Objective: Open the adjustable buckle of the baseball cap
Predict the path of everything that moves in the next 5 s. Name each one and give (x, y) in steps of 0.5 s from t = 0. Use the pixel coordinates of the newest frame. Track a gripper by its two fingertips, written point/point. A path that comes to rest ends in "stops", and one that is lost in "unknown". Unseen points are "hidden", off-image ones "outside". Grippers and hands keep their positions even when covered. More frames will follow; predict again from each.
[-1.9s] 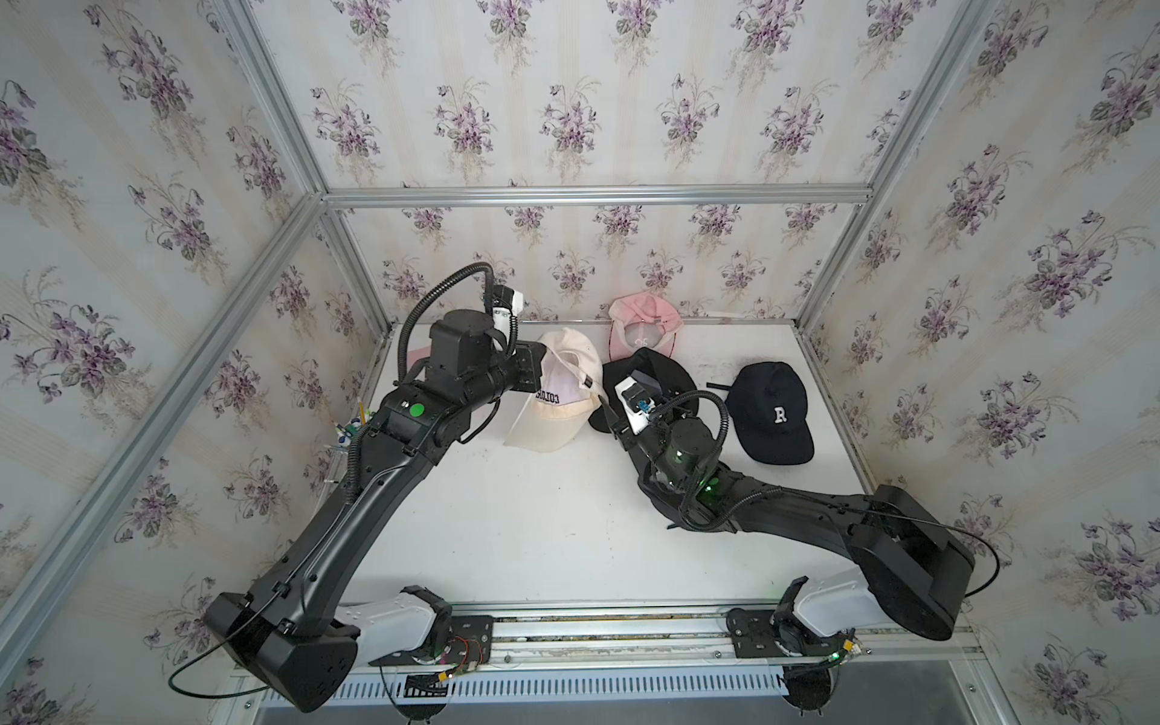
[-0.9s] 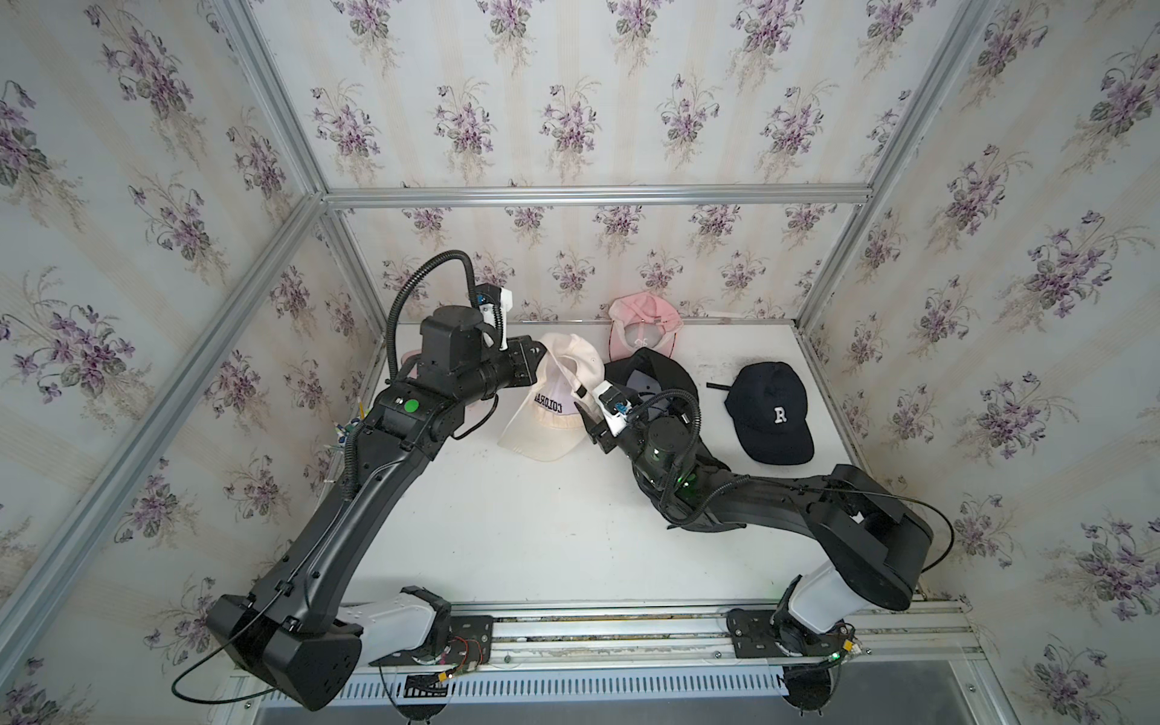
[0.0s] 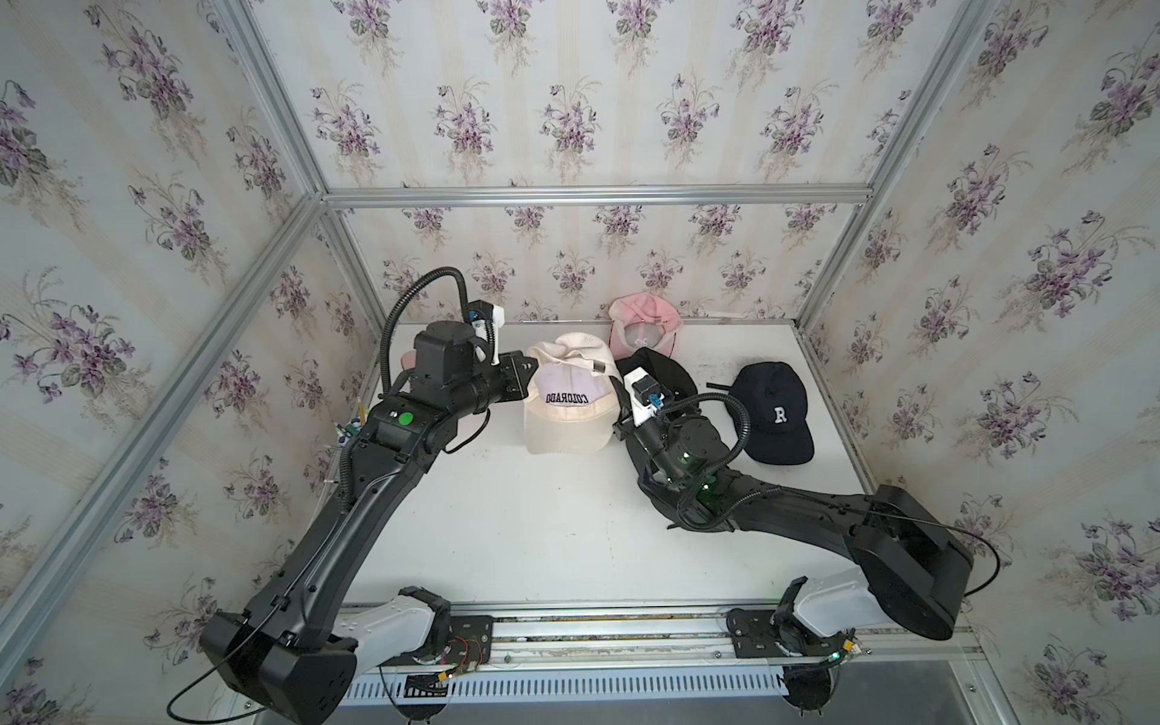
beige Colorado cap: (571, 393) (573, 388) (591, 406) (595, 406) (595, 407) (591, 409) (587, 401) (587, 408) (598, 415) (605, 426) (602, 440)
robot's left gripper: (535, 363)/(537, 363) (534, 379)/(566, 384) (529, 374)/(573, 395) (549, 372)/(590, 400) (557, 354)/(593, 380) (575, 362)/(587, 371) (579, 362)/(582, 364) (584, 362)/(587, 364) (593, 369)/(600, 374) (587, 369)/(607, 383) (602, 356)/(631, 373)

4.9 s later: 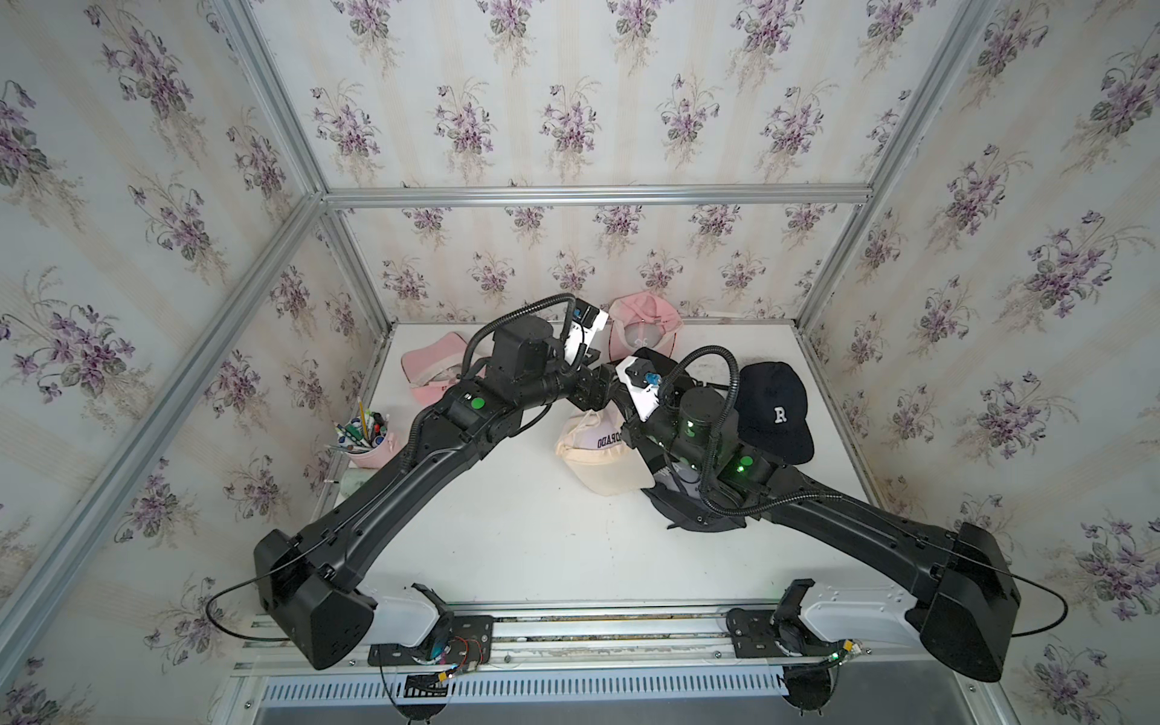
beige Colorado cap: (602, 440) (603, 439) (601, 433) (604, 424) (604, 412) (607, 415) (609, 415) (606, 414) (595, 411) (597, 416) (608, 411)
robot's left gripper: (600, 355)/(629, 373) (605, 367)/(618, 374) (587, 363)/(588, 364) (553, 358)/(588, 368) (549, 382)/(580, 402) (584, 381)/(604, 398) (601, 382)/(604, 385) (597, 383)/(598, 383) (597, 386)/(598, 387) stops
robot's right gripper: (605, 386)/(606, 386) (606, 389)/(607, 389) (613, 383)/(613, 382) (611, 368)/(612, 367) (612, 359)/(612, 358) (612, 364)/(613, 364) (612, 362)/(613, 362) (616, 366)/(618, 365) (598, 385)/(610, 373) (604, 381)/(605, 380) (616, 364)/(617, 364)

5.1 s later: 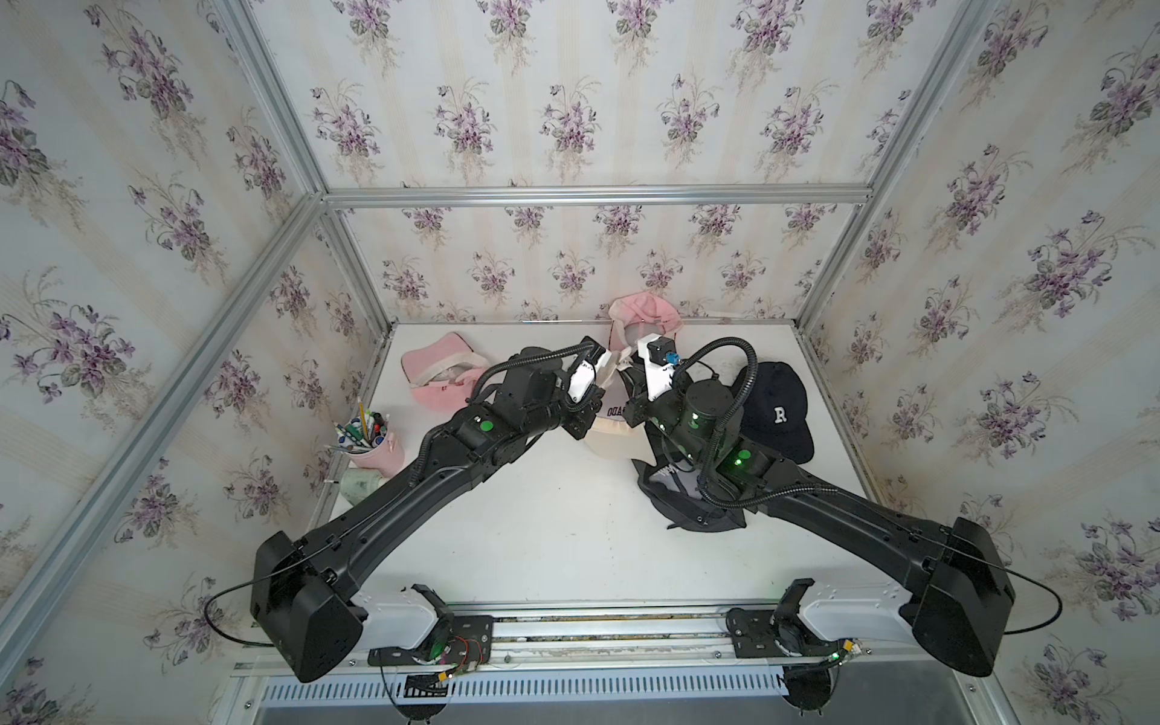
beige Colorado cap: (611, 408) (617, 405) (627, 398) (638, 384) (646, 375) (648, 376) (638, 396) (611, 415) (591, 429) (575, 439) (562, 449)
robot's left gripper: (603, 392)/(603, 393) (593, 400)/(595, 401) (574, 360)/(612, 379) (600, 402)/(636, 426) (631, 394)/(663, 417) (637, 404)/(644, 409) (624, 406)/(626, 407) (599, 409)/(601, 410) (559, 425)/(561, 425) (544, 438)/(545, 437) (511, 466)/(517, 462)
robot's right gripper: (618, 362)/(619, 362) (631, 351)/(632, 351) (647, 342)/(647, 342) (661, 321)/(662, 321) (666, 320)/(667, 320) (662, 323)/(663, 324) (651, 324)/(674, 330) (658, 328)/(685, 331) (657, 347)/(684, 349) (662, 355)/(689, 357) (672, 374)/(698, 376)

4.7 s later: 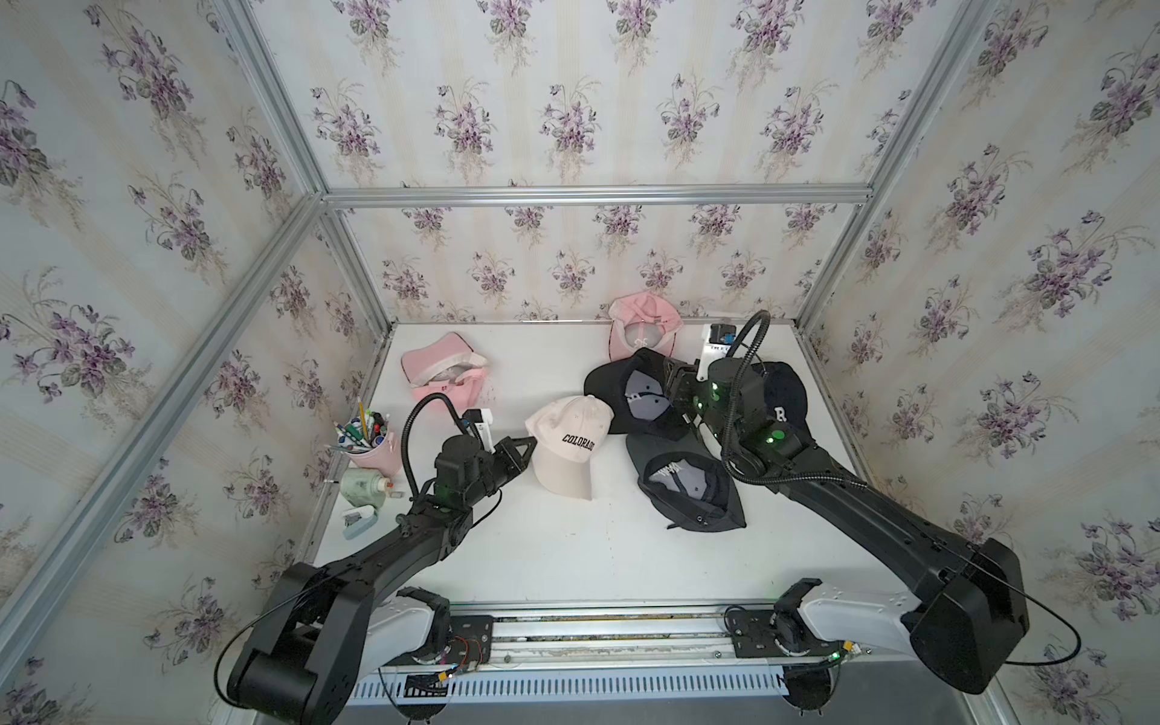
beige Colorado cap: (567, 444) (558, 451) (549, 459) stops
black cap with grey lining: (640, 393) (640, 393) (640, 393) (640, 393) (640, 393) (639, 391) (643, 382) (643, 373) (632, 374) (620, 379) (611, 366)
robot's left gripper: (533, 443)/(535, 441) (503, 473)/(511, 468) (483, 446)/(508, 438) (508, 408)/(537, 410) (512, 406)/(541, 410) (513, 396)/(543, 401) (533, 367)/(564, 385) (593, 332)/(621, 360) (615, 316)/(641, 345) (625, 330)/(627, 333) (616, 311)/(617, 312)
robot's right gripper: (667, 360)/(694, 362) (675, 379)/(701, 382) (688, 377)/(712, 382) (660, 383)/(684, 383) (653, 392)/(678, 384) (677, 374)/(678, 373) (668, 349)/(669, 349) (665, 323)/(666, 322) (646, 337)/(647, 336) (637, 347)/(642, 342) (654, 372)/(678, 354)

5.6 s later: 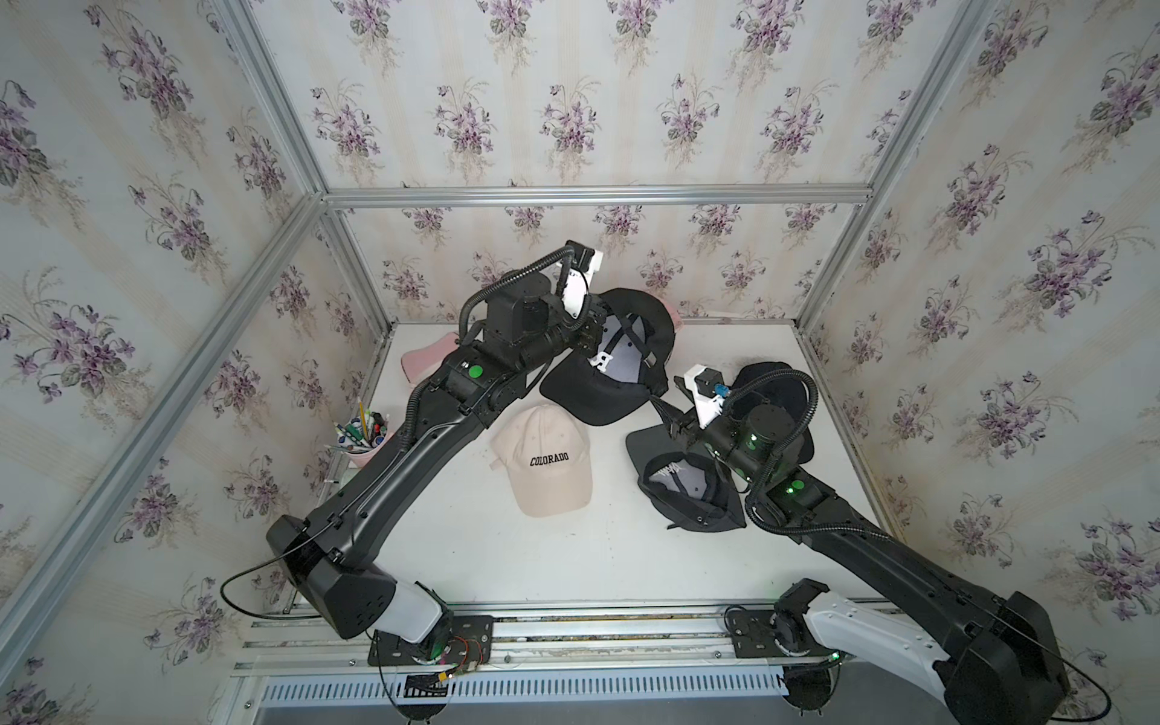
black cap with grey lining: (611, 357) (610, 361) (611, 364) (627, 359) (643, 354) (645, 365) (641, 375) (638, 377) (639, 381) stops
robot's left gripper: (608, 299)/(609, 299) (604, 303)/(606, 304) (594, 309)/(606, 313) (598, 337)/(625, 350) (585, 359)/(615, 379) (602, 325)/(633, 350) (644, 321)/(671, 341) (657, 330)/(681, 346) (667, 340)/(677, 347) (669, 343)/(670, 344) (655, 350)/(656, 351)
robot's right gripper: (652, 396)/(673, 380) (644, 381)/(657, 371) (662, 369)/(662, 369) (666, 328)/(667, 327) (668, 327)/(669, 327) (668, 338)/(668, 337) (666, 344)/(666, 344) (659, 349)/(659, 349) stops

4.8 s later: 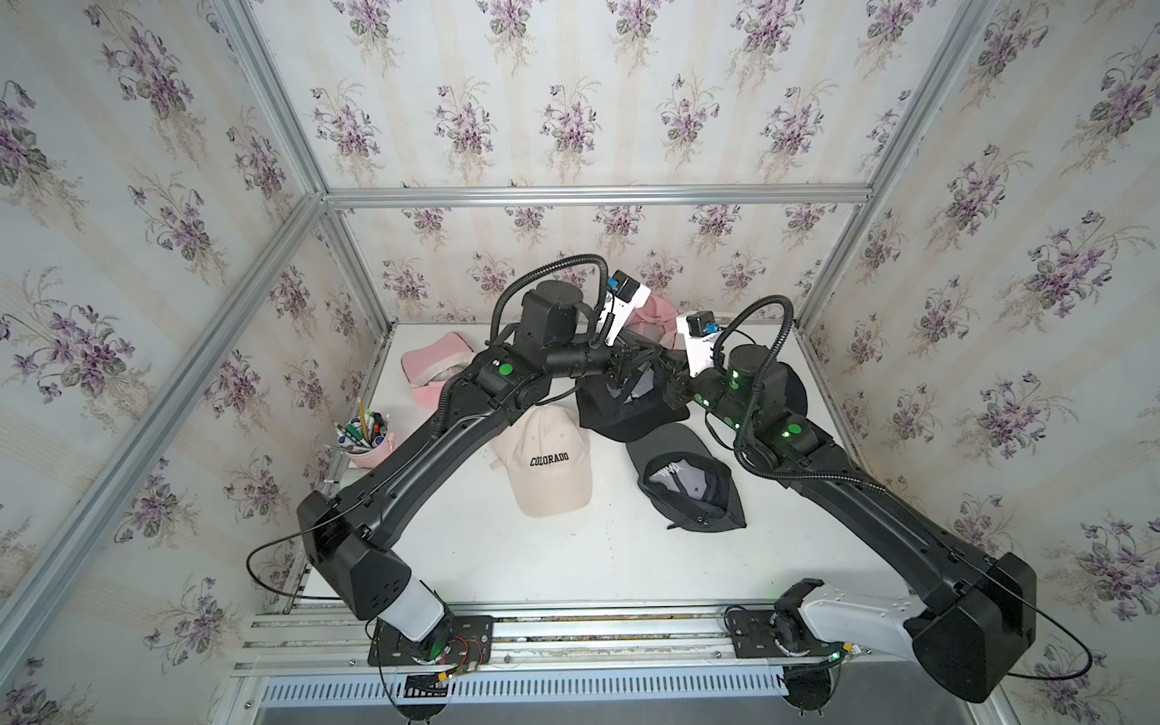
black cap with grey lining: (634, 388) (631, 388) (640, 384) (640, 367) (641, 361) (639, 365) (636, 370) (632, 379) (629, 391) (626, 402) (627, 402)
robot's left gripper: (660, 348)/(661, 349) (650, 352)/(651, 353) (635, 342)/(657, 362) (600, 345)/(628, 366) (622, 353)/(649, 377) (627, 345)/(654, 367) (622, 353)/(636, 363) (622, 353)/(623, 355) (625, 348)/(626, 349) (631, 355)/(632, 356) (633, 355)/(635, 356)
robot's right gripper: (655, 352)/(656, 351) (652, 351)/(652, 350) (659, 345)/(660, 344) (657, 335)/(658, 335) (655, 330)/(655, 330) (652, 334)/(653, 334) (650, 341)/(650, 341) (648, 351)/(649, 351) (639, 360)/(648, 354) stops

